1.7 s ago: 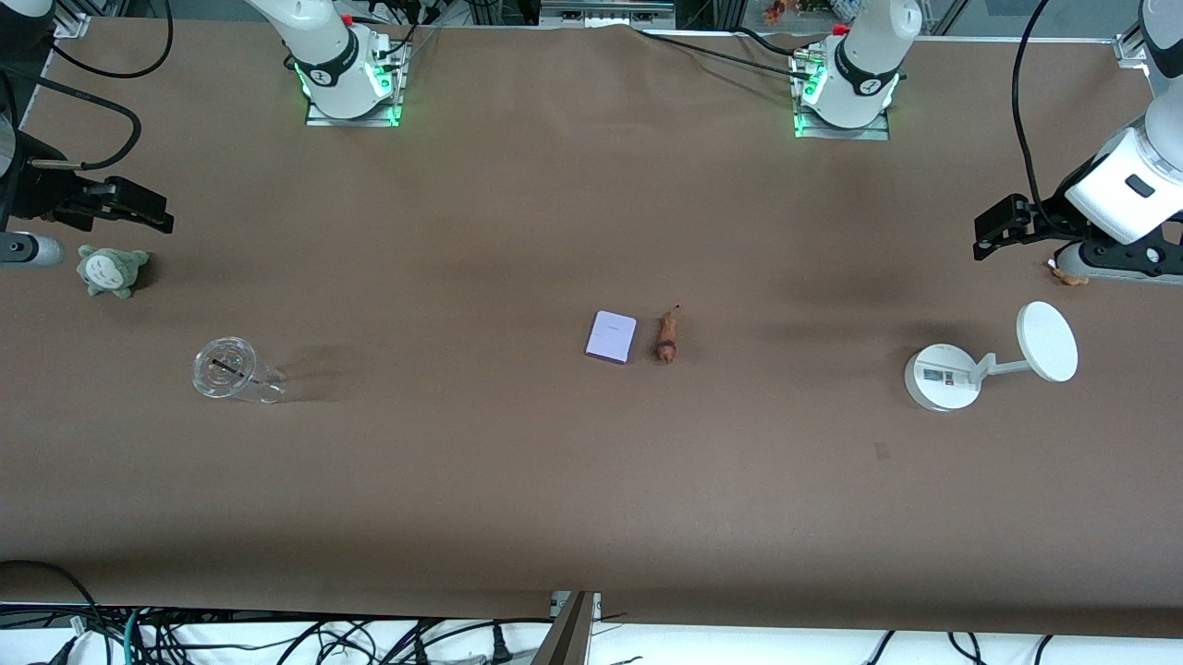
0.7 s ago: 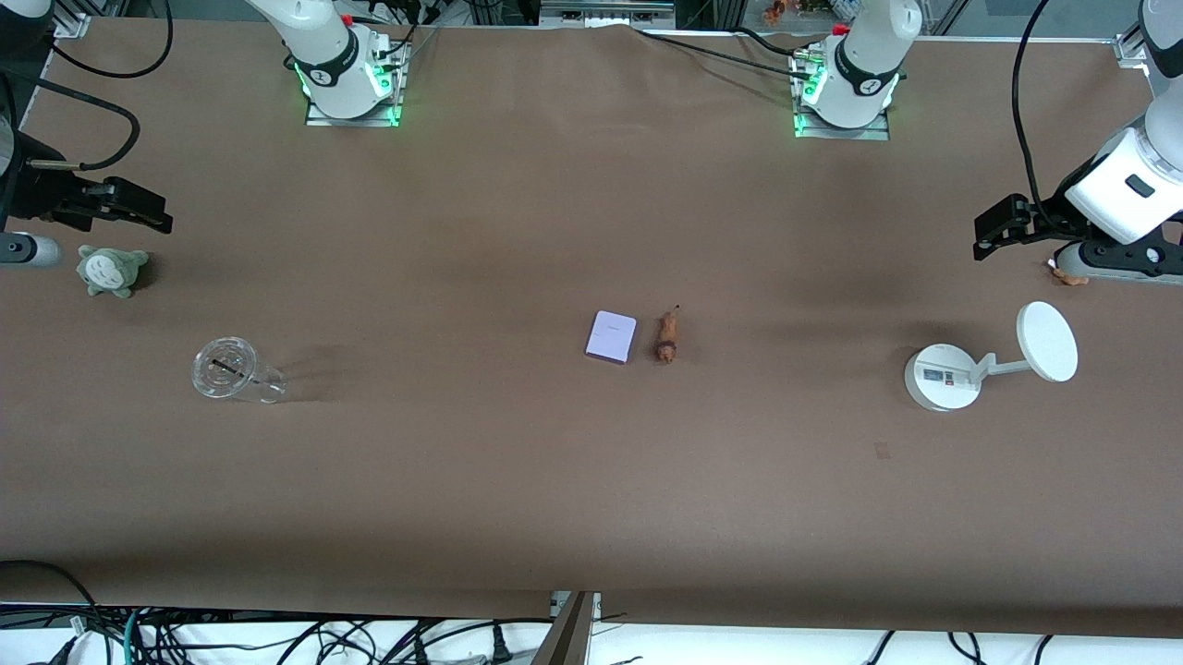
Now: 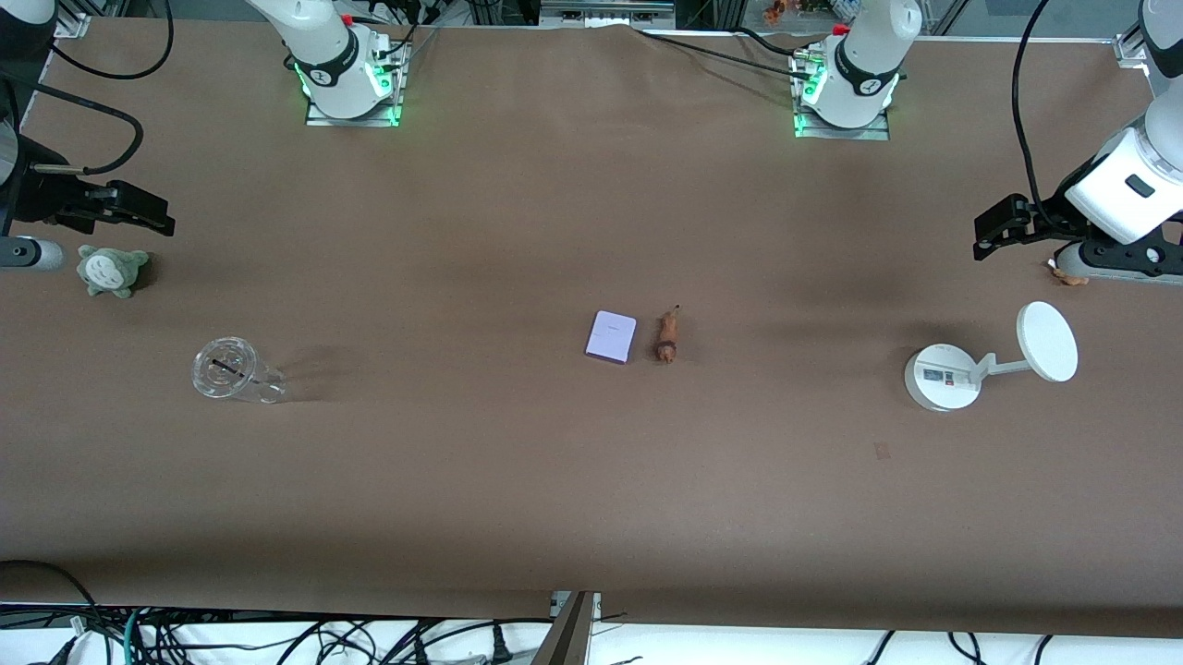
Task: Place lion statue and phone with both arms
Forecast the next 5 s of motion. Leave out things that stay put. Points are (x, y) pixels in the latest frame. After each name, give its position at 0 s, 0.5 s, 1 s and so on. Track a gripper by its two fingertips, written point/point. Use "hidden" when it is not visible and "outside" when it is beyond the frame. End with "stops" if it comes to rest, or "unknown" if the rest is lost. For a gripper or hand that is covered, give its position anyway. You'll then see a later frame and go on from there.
brown lion statue: (667, 336) (667, 336) (667, 336) (667, 336) (667, 336) (667, 336) hidden hidden hidden (850, 362) hidden
robot's left gripper: (979, 253)/(1053, 260) (979, 253)/(1053, 260) (979, 253)/(1053, 260) (976, 252)/(1050, 260) (860, 264)/(923, 280) (714, 313)/(768, 325) (645, 334)/(693, 344) (648, 341)/(679, 348) (703, 340)/(722, 343) (845, 367)/(867, 366) (869, 386)/(890, 386)
robot's right gripper: (98, 228)/(171, 230) (132, 254)/(204, 254) (168, 283)/(238, 280) (206, 294)/(275, 295) (247, 320)/(311, 322) (309, 337)/(369, 342) (356, 342)/(414, 350) (393, 347)/(448, 358) (433, 345)/(486, 357) (522, 330)/(571, 344) (568, 312)/(614, 325)

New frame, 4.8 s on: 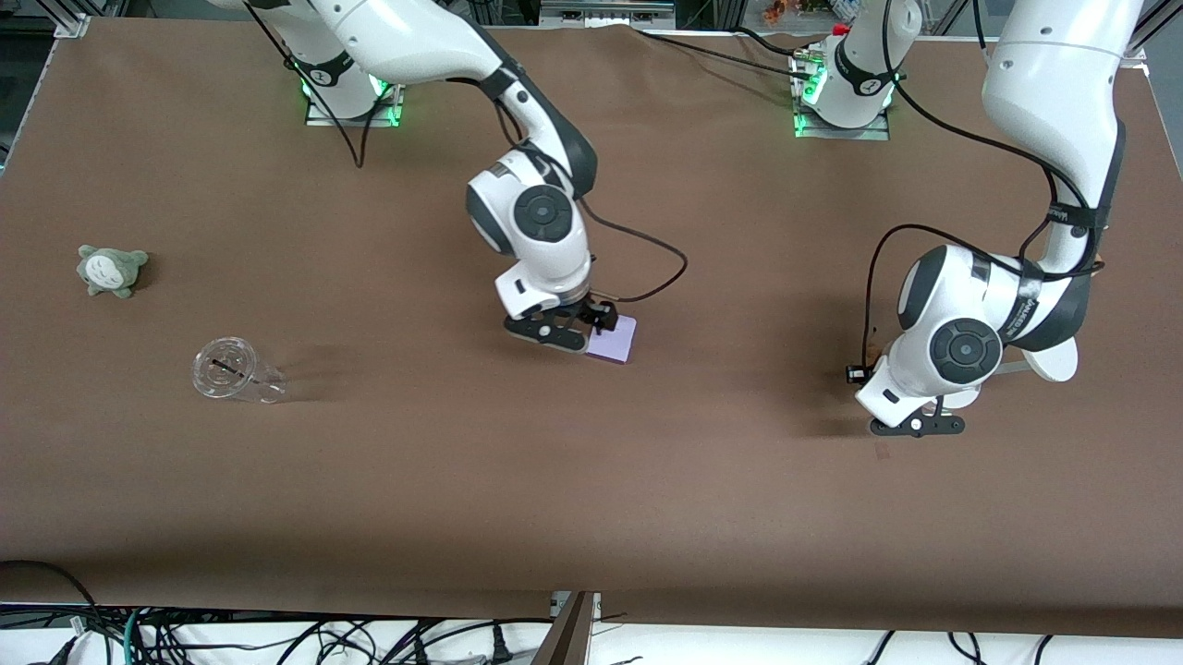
lavender phone: (610, 336) (610, 336) (610, 336) (610, 336) (610, 336) (609, 338) (608, 339) (596, 349) (501, 384) (404, 392) (360, 385)
robot's left gripper: (866, 377)/(887, 376) (866, 386)/(892, 386) (875, 379)/(933, 380) (978, 349)/(1055, 344) (1021, 317)/(1101, 308) (1018, 290)/(1096, 283) (1010, 246)/(1086, 244) (997, 244)/(1073, 244) stops
robot's right gripper: (549, 317)/(597, 330) (576, 312)/(623, 324) (579, 318)/(624, 329) (588, 320)/(634, 330) (588, 324)/(634, 333) (591, 332)/(636, 341) (591, 336)/(631, 345) (579, 347)/(620, 354) (467, 384)/(512, 386) (373, 398)/(418, 399) (333, 387)/(375, 387)

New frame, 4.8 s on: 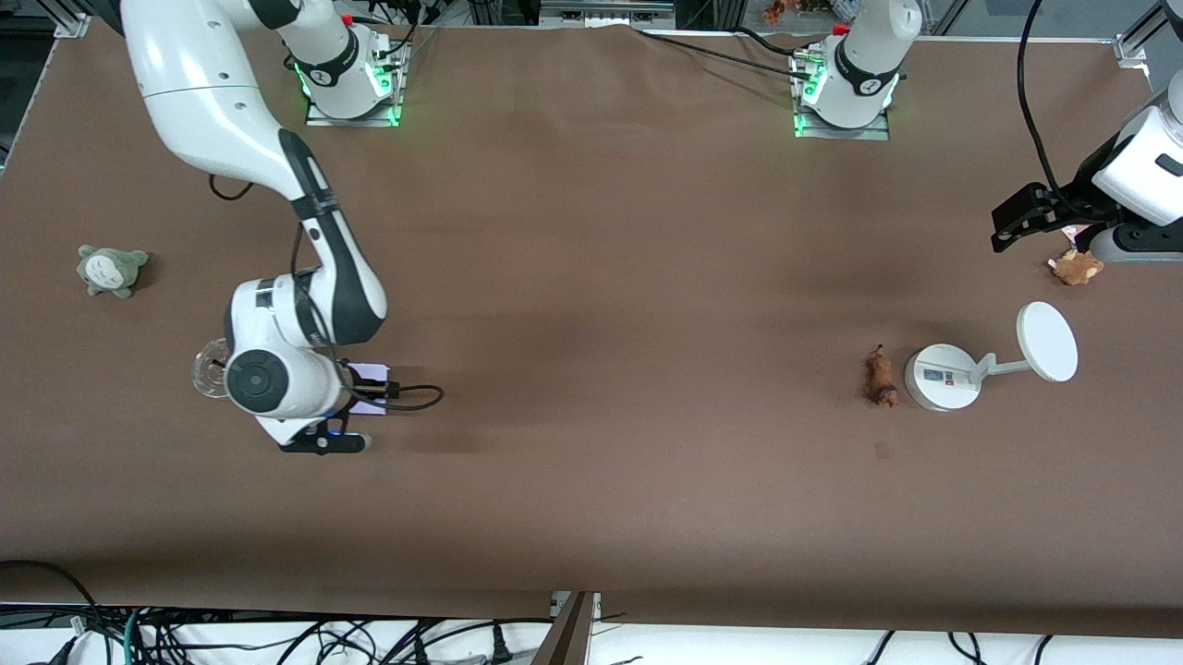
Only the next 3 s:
lavender phone: (366, 388) (354, 382) (347, 381) stops
robot's right gripper: (341, 390)/(385, 391) (331, 385)/(373, 384) (319, 386)/(361, 384) (307, 391)/(357, 387) (250, 384)/(310, 379) (169, 341)/(237, 339) (94, 269)/(171, 269)

